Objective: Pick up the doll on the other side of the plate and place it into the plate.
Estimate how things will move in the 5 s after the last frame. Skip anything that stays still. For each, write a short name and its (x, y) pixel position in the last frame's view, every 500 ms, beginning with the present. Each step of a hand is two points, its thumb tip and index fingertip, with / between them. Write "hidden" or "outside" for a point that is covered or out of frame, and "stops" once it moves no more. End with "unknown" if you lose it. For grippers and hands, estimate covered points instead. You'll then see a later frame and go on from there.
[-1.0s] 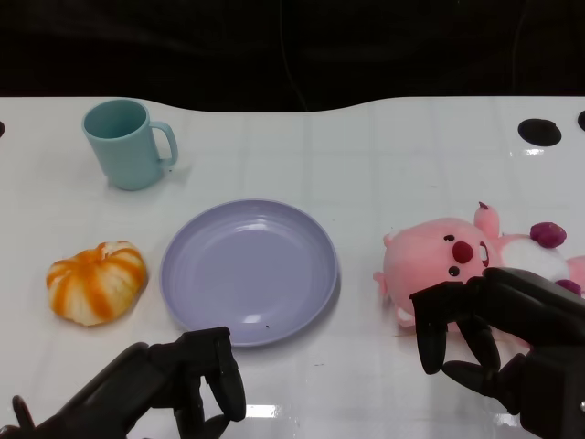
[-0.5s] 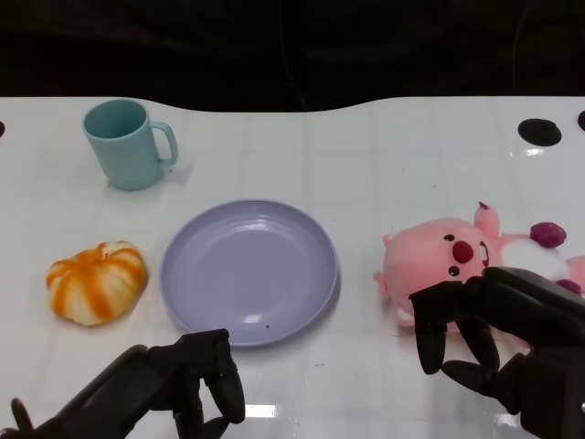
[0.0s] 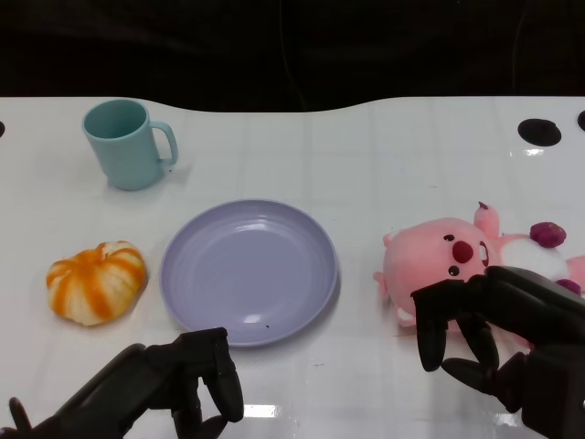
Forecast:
pink plush doll: (475, 272) (475, 272) (475, 272) (475, 272) (475, 271) (473, 266) (468, 265) (460, 265) (422, 234) (377, 206) (310, 199)
left robot hand: (225, 418)/(236, 420) (224, 418)/(235, 419) (227, 420)/(238, 422) (226, 421)/(238, 422) (227, 423)/(239, 425) (228, 422)/(239, 423) (227, 421)/(239, 423) (227, 421)/(239, 423) (230, 422)/(242, 425) (234, 424)/(247, 427) (241, 426)/(255, 429)
right robot hand: (442, 364)/(431, 370) (420, 343)/(378, 300) (435, 331)/(391, 225) (446, 312)/(404, 204) (448, 300)/(412, 217) (437, 285)/(407, 210) (430, 277)/(400, 222) (419, 281)/(395, 229) (382, 260)/(363, 196) (340, 240)/(322, 166) (279, 233)/(248, 161)

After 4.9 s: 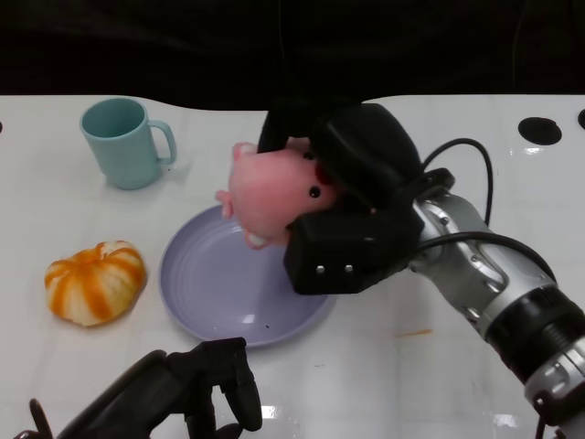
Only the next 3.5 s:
pink plush doll: (319, 193) (276, 223) (252, 251) (256, 252) stops
right robot hand: (287, 228)/(260, 154) (246, 252)/(204, 192) (229, 268)/(182, 170) (256, 267)/(203, 158) (312, 276)/(265, 167) (365, 294)/(329, 212) (403, 313)/(376, 270) (440, 332)/(423, 329)

